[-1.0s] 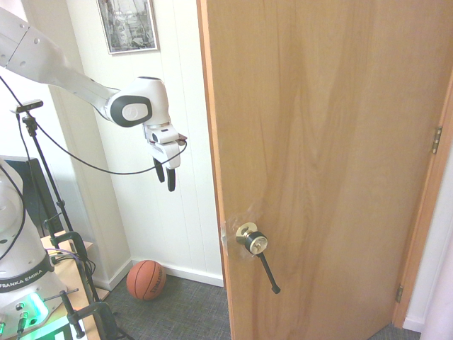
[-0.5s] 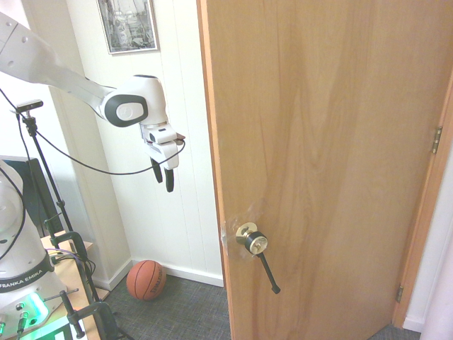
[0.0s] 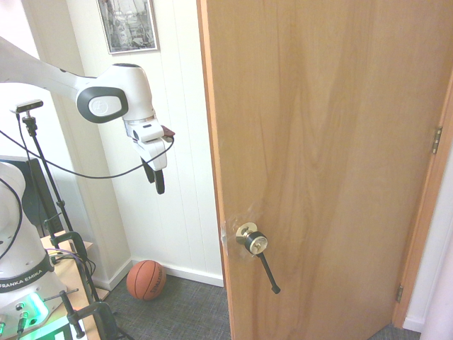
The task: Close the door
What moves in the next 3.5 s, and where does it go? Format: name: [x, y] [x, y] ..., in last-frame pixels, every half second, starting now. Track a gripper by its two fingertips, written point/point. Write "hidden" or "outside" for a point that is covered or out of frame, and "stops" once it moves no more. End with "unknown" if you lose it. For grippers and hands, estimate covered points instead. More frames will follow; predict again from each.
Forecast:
wooden door: [323, 163] [323, 163] [323, 163] [323, 163] [322, 162] [321, 159] [319, 153] [319, 149]
gripper: [162, 191]/[153, 181] [163, 211]/[159, 195] [179, 240]/[180, 216] [202, 258]/[207, 228] [248, 254]/[248, 223] [232, 217]/[227, 194] [241, 171]/[232, 157] [224, 135]/[215, 127]

